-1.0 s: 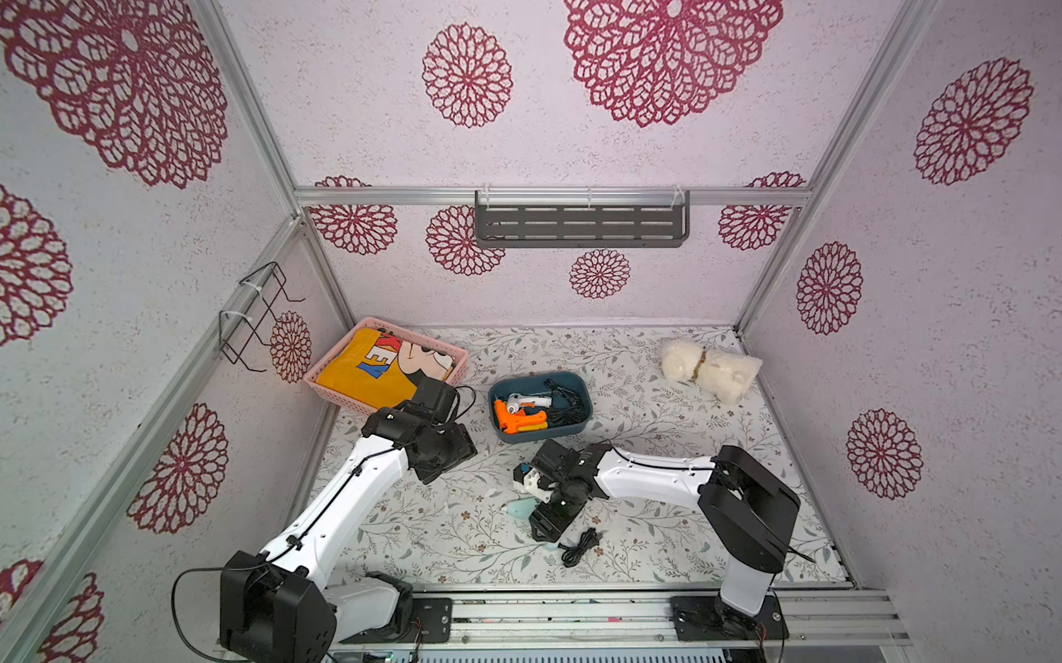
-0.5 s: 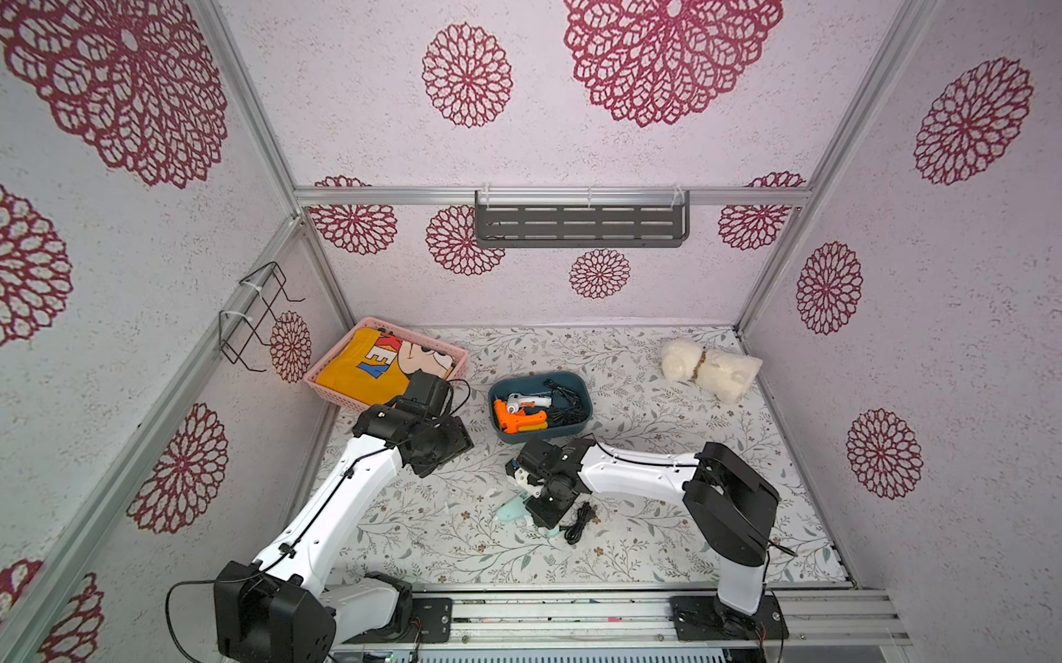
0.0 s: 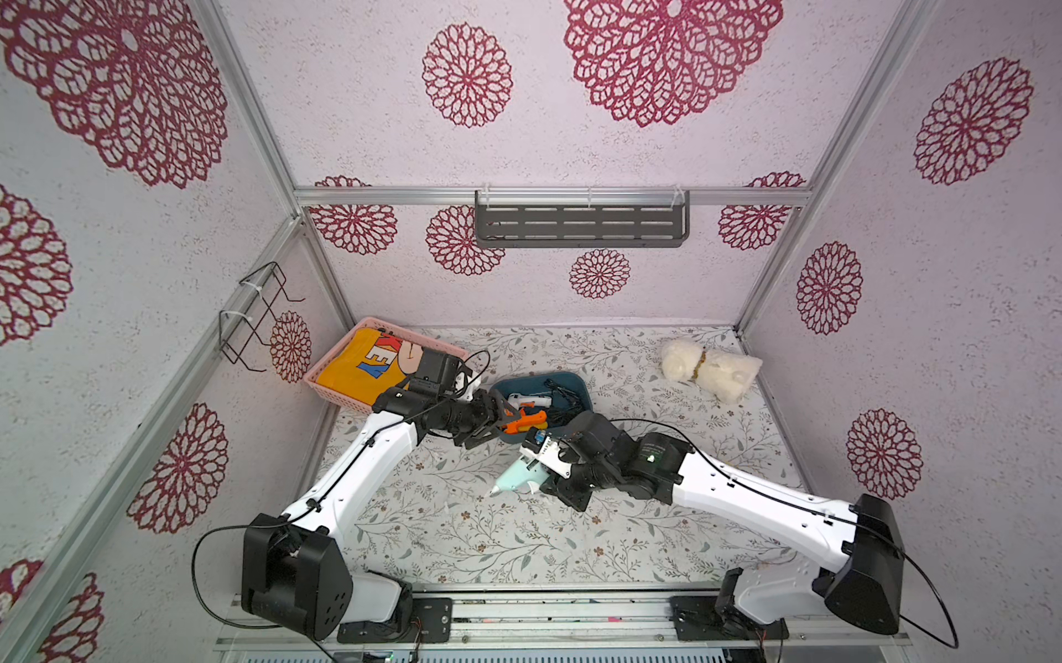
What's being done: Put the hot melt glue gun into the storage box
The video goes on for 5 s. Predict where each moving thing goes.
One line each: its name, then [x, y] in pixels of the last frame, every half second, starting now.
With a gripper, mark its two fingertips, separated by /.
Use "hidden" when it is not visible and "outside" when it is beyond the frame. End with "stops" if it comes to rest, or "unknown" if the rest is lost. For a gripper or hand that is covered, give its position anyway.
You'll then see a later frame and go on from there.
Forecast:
mint green glue gun: [521, 474] [529, 451] [530, 437] [531, 424] [534, 393] [537, 386] [531, 396] [528, 402] [525, 401] [524, 403] [516, 406]
robot's left gripper: [499, 433]/[520, 416] [524, 432]/[540, 416] [545, 441]/[558, 430] [548, 421]/[555, 416] [532, 365]/[538, 358] [537, 374]/[543, 368] [531, 383]/[537, 378] [519, 397]/[534, 387] [505, 395]/[530, 383] [507, 397]/[518, 392] [499, 400]/[513, 395]
robot's right gripper: [543, 488]/[549, 476] [550, 465]/[555, 454] [551, 461]/[555, 450] [554, 445]/[559, 435] [584, 394]/[603, 378] [590, 389]/[609, 375] [588, 391]/[607, 377] stops

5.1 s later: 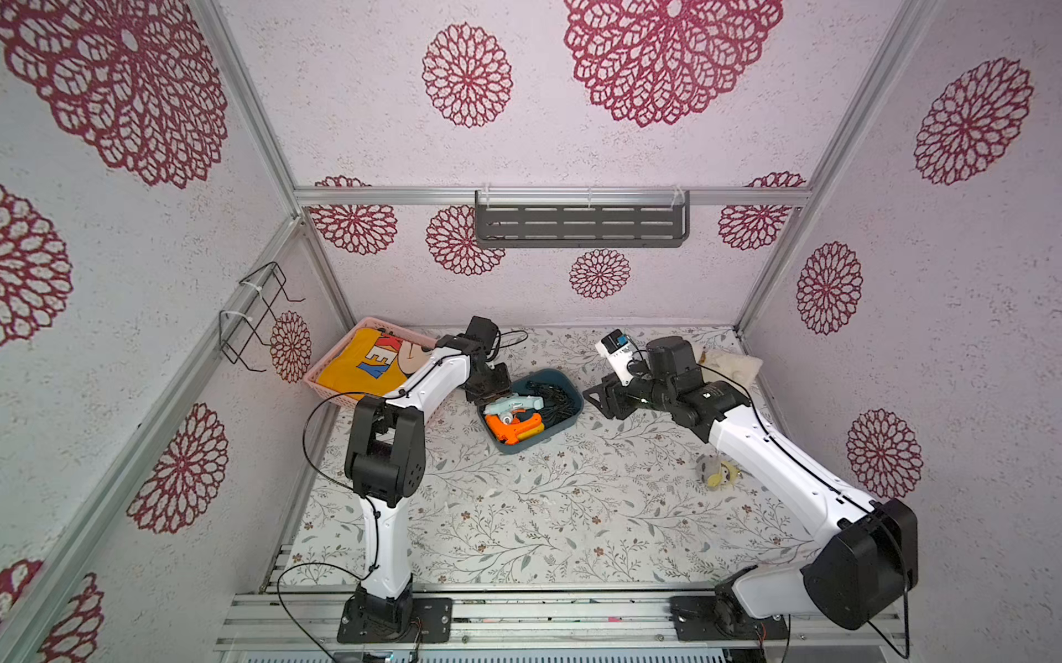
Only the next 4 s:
robot's left gripper: [495, 400]/[512, 394] [484, 392]/[509, 385] [412, 363]/[452, 349] [352, 403]/[396, 387] [351, 406]/[391, 387] [355, 396]/[395, 379] [352, 421]/[392, 404] [361, 417]/[401, 404] [363, 413]/[403, 402]
robot's right gripper: [584, 394]/[603, 381] [584, 393]/[602, 380] [647, 388]/[684, 385] [695, 416]/[742, 423] [680, 421]/[723, 426] stops

